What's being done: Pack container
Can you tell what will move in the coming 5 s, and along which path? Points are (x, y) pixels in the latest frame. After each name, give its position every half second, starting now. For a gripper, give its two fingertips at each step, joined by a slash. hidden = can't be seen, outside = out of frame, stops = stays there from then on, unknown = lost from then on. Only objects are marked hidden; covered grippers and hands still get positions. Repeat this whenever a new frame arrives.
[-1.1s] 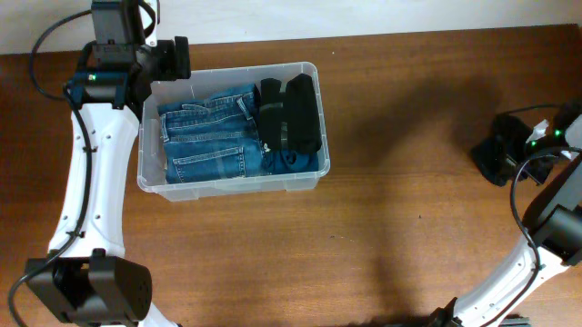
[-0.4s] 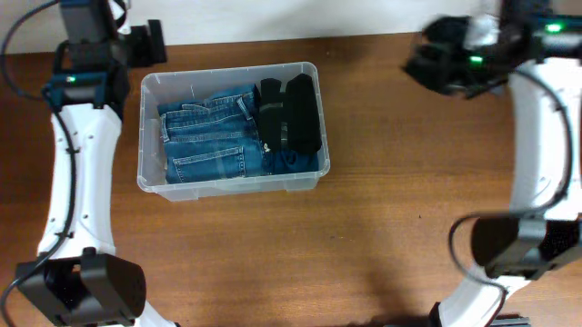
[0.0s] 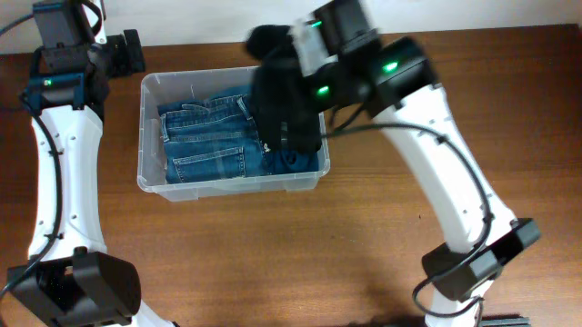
black taped garment bundle: (277, 74) (223, 112) (227, 125) stops
robot's left gripper: (76, 48)/(130, 41) (78, 53)/(132, 47) (101, 45)/(152, 42) (110, 42)/(160, 40) (111, 42)/(160, 40) (111, 42)/(160, 40) (111, 42)/(161, 40) (111, 42)/(161, 40) (111, 42)/(161, 40) (111, 42)/(161, 40) (113, 65)/(163, 62)
robot's right gripper: (292, 90)/(292, 90) (224, 142)/(248, 132) (259, 115)/(300, 105) (414, 63)/(465, 75) (420, 79)/(471, 86) (425, 69)/(488, 59) (407, 175)/(462, 162) (401, 189)/(453, 178) (399, 198)/(447, 188) stops

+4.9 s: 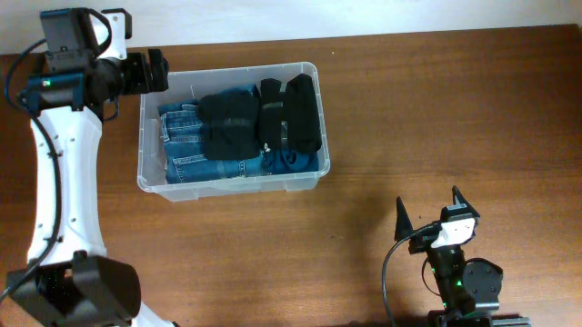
robot's left gripper: (117, 67)/(165, 63) (120, 98)/(179, 104) (138, 175)/(193, 180) (137, 193)/(193, 196) (139, 202)/(193, 204) (147, 210)/(197, 211) stops

